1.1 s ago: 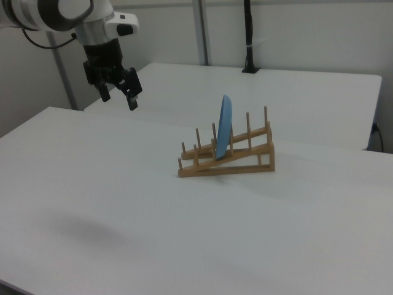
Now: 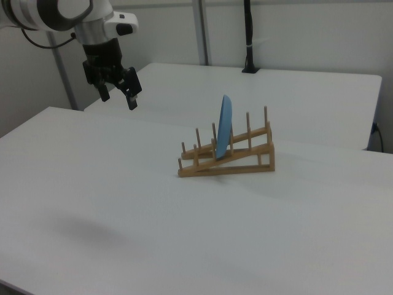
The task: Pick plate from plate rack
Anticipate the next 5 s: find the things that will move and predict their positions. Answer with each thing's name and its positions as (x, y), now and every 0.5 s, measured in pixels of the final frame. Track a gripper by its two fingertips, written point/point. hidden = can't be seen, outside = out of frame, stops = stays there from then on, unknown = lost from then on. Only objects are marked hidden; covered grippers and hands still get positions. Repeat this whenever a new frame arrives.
blue plate: (224, 127) (224, 127) (224, 127) (224, 127) (224, 127) (224, 127) (225, 121) (226, 108) (218, 93) (192, 93) (145, 129)
gripper: (133, 109)/(108, 101) (142, 109)/(112, 105) (182, 94)/(156, 91) (214, 108)/(194, 102) (224, 116)/(208, 110) (231, 126)/(218, 119) (228, 124)/(225, 123) (228, 121)/(227, 120) (225, 97)/(223, 96) (194, 96)/(193, 95) (139, 117)/(138, 116)

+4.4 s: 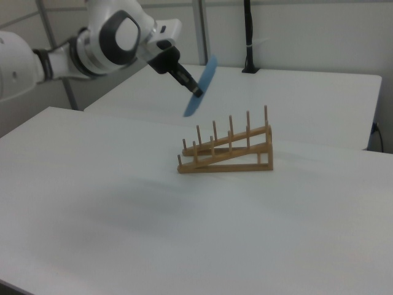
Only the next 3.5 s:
blue plate: (201, 87) (153, 123) (106, 159) (113, 177) (121, 195) (130, 213) stops
gripper: (201, 95)/(200, 94) (149, 109)/(148, 108) (130, 157)/(128, 156) (140, 190)/(138, 189) (152, 211)/(150, 210) (160, 220)/(151, 215) (171, 177)/(147, 164) (126, 127)/(106, 114)

